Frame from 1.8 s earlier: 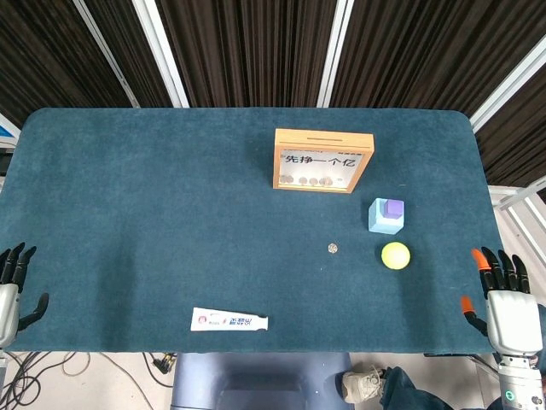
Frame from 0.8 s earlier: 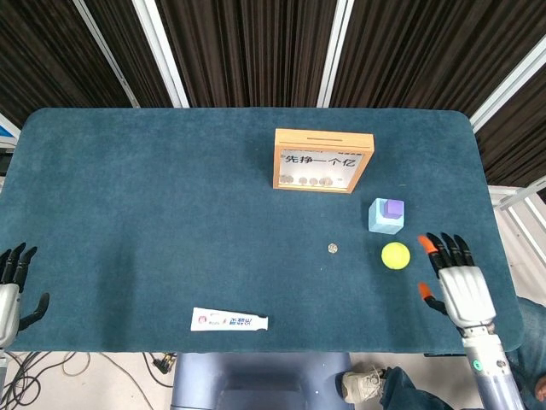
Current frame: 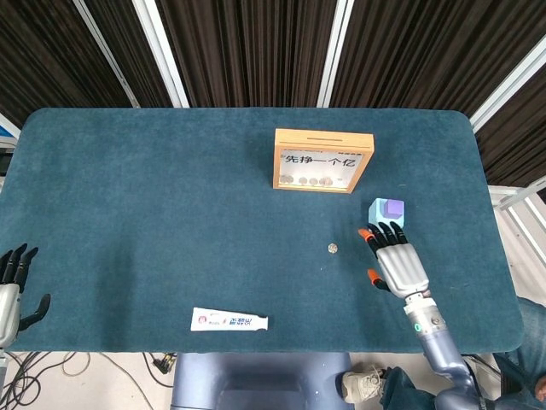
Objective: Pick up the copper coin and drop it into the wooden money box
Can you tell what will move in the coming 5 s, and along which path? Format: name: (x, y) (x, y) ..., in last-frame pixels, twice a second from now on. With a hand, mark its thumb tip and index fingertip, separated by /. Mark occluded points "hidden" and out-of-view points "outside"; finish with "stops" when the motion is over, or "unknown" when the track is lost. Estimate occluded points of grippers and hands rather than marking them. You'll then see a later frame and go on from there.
copper coin: (333, 249) (333, 249) (333, 249) (333, 249) (333, 249) (333, 249) (333, 251) (335, 254) (335, 255) (342, 252) (363, 200)
right robot hand: (370, 271)/(360, 231) (354, 267)/(343, 231) (346, 264)/(336, 236) (343, 262)/(335, 241) (340, 261)/(333, 244) (338, 260)/(332, 244) (336, 257)/(332, 247) (334, 256)/(334, 252) (334, 257)/(335, 253) (341, 254)/(344, 249) (362, 201)/(365, 197)

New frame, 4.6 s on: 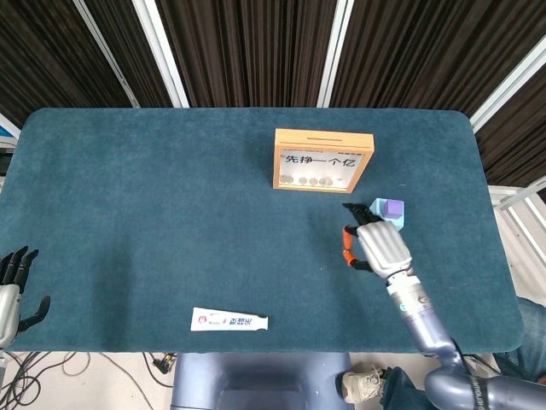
copper coin: (346, 250) (368, 187) (361, 146) (349, 133) (341, 133) (335, 136) (332, 136) (331, 136) (330, 138) (332, 137) (334, 135)
right robot hand: (345, 252)/(347, 248) (367, 189)/(369, 184) (359, 148)/(363, 143) (348, 135)/(351, 131) (340, 134)/(342, 131) (334, 137)/(336, 133) (332, 138)/(334, 134) stops

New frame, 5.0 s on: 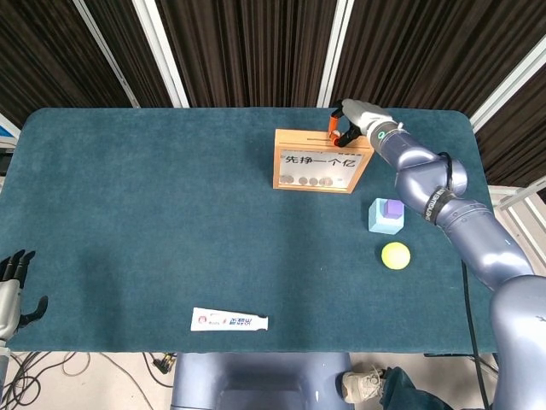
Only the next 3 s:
copper coin: (334, 135) (334, 137) (334, 137) (330, 176) (328, 181) stops
right robot hand: (334, 138)/(330, 133) (334, 140)/(331, 134) (334, 140)/(329, 134) (333, 137)/(325, 125) (331, 130)/(322, 114) (372, 179)/(363, 149) (404, 219)/(395, 177)

